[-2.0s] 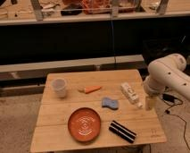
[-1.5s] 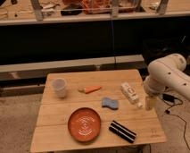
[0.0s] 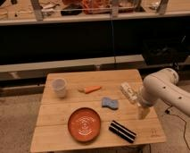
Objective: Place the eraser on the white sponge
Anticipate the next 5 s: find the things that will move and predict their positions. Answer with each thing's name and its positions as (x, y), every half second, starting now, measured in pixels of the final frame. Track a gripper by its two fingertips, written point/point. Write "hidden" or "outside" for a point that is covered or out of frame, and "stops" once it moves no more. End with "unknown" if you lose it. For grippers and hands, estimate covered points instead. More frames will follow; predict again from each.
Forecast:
robot's right gripper: (139, 119)/(133, 97) (136, 125)/(129, 103) (132, 129)/(126, 107) (129, 132)/(123, 110) (128, 134)/(121, 112) (127, 136)/(120, 115) (127, 138)/(119, 117) (126, 139)/(118, 119) (126, 140)/(117, 119) stops

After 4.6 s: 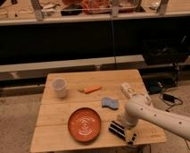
black eraser with white stripes: (122, 132) (122, 133) (122, 133) (122, 133) (121, 133) (120, 133) (118, 132) (118, 131) (117, 130) (117, 127) (117, 124)
robot's right gripper: (125, 141)/(117, 120) (125, 141)/(116, 120) (124, 142)/(116, 121) (124, 142)/(115, 121) (123, 142)/(115, 121) (123, 142)/(114, 121) (122, 141)/(114, 121) (119, 137)/(115, 125) (117, 131)/(117, 130) (118, 130)/(117, 129) (118, 125)/(118, 124)

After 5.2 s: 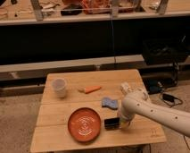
black eraser with white stripes: (117, 123) (115, 117) (114, 111) (109, 107) (103, 106) (98, 105) (97, 104) (100, 102) (101, 101) (102, 99) (104, 98)
robot's right gripper: (118, 124)/(117, 122) (117, 119)/(116, 117) (115, 113)/(114, 112) (109, 110)/(109, 108) (104, 108)/(104, 107) (100, 107)/(100, 106) (98, 106)/(97, 105) (99, 104)/(99, 103) (102, 103)/(102, 102) (104, 104)/(103, 99) (106, 107)/(101, 93)

